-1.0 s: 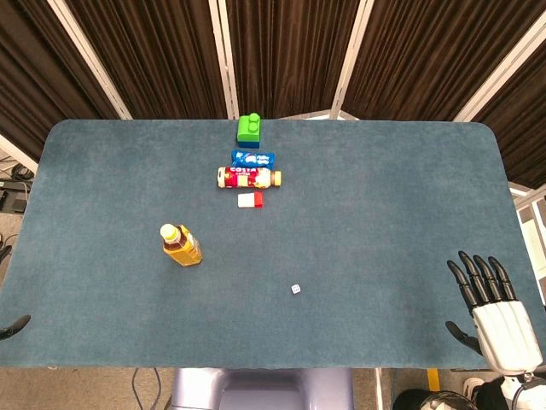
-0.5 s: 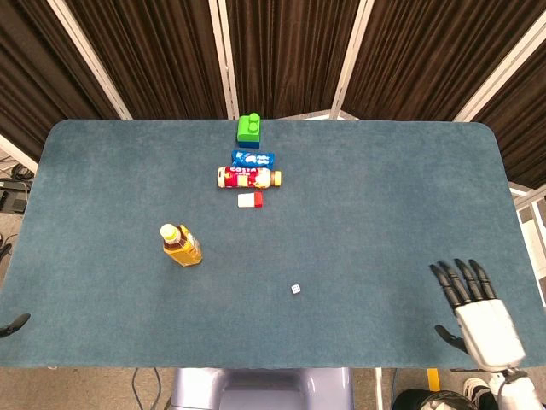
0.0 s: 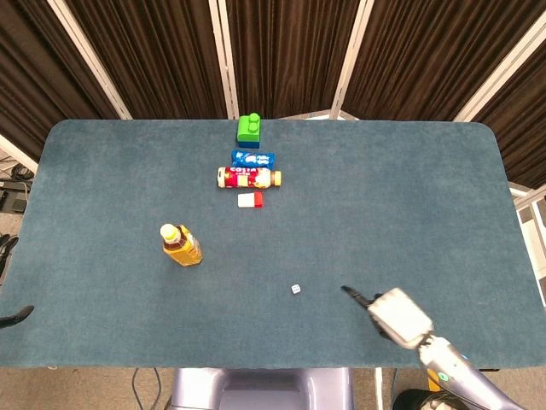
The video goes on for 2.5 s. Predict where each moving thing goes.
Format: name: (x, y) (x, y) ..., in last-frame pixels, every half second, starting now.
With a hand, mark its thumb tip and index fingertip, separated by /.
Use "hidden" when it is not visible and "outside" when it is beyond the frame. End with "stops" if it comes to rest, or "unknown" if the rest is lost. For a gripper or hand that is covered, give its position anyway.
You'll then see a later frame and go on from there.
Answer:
left robot hand: (32, 307)/(17, 237) (37, 304)/(24, 236) (40, 302)/(29, 236) (42, 303)/(32, 237) stops
right robot hand: (381, 333)/(343, 288) (339, 322)/(305, 295) (322, 314)/(290, 293) (324, 310)/(293, 289) (331, 308)/(300, 286) (343, 298)/(312, 276)

